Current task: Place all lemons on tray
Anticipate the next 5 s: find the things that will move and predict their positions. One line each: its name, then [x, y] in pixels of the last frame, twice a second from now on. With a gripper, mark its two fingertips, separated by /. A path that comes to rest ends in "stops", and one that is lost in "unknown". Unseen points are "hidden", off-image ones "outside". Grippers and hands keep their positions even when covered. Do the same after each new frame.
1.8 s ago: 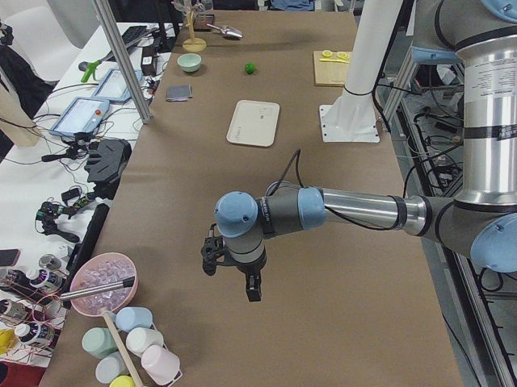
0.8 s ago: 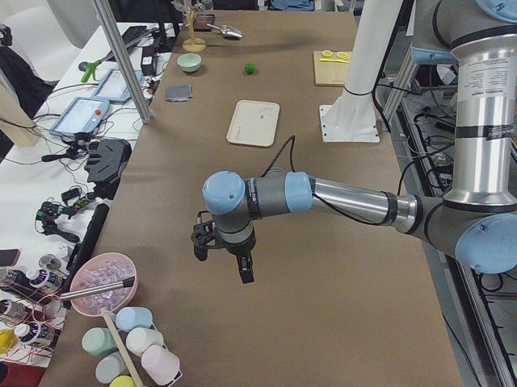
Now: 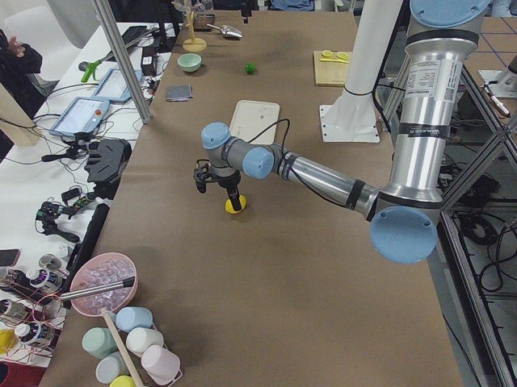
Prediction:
yellow lemon: [235, 205] [235, 205] [235, 205] [235, 206] [235, 207] [234, 203] [231, 193] [229, 176] [228, 152] [232, 127] [237, 103]
green lime: [250, 69] [250, 69] [250, 69] [250, 69] [250, 69] [247, 69] [242, 69] hidden hidden hidden [247, 106]
left gripper: [238, 210]/[236, 205] [238, 206]/[235, 201] [240, 205]/[236, 199] [243, 208]/[237, 200] [247, 210]/[238, 201] [244, 207]/[237, 198] [237, 199]/[233, 190] [232, 182]/[230, 174] [231, 158]/[229, 150] [238, 133]/[234, 125] [244, 108]/[240, 102]
right gripper: [246, 23]/[246, 21] [247, 45]/[246, 42] [248, 60]/[247, 57] [249, 66]/[247, 62] [250, 72]/[248, 67] [247, 73]/[246, 68] [242, 73]/[241, 68] [241, 78]/[240, 73] [244, 89]/[243, 84] [245, 99]/[244, 94] [246, 109]/[246, 104]

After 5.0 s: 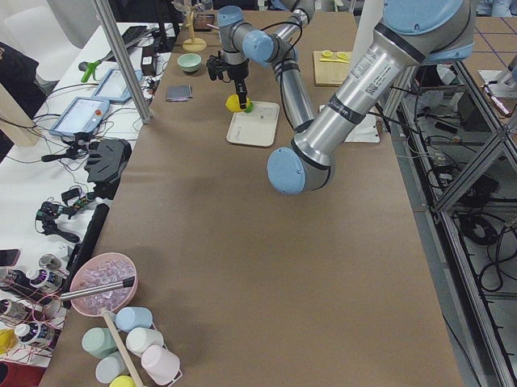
yellow lemon: [237, 103] [242, 107] [247, 112] [251, 117] [251, 123] stops
left gripper: [244, 108]/[240, 102] [249, 112]/[246, 105] [254, 116]/[251, 109] [257, 121]/[255, 114] [258, 125]/[255, 119] [253, 132]/[251, 126] [239, 144]/[237, 139] [225, 156]/[224, 153] [219, 196]/[219, 192] [211, 251]/[212, 246] [227, 273]/[228, 268]
right gripper: [246, 110]/[246, 104] [246, 90]/[245, 85] [245, 71]/[244, 67] [245, 52]/[244, 49] [247, 36]/[246, 34] [247, 28]/[246, 26] outside outside outside outside outside

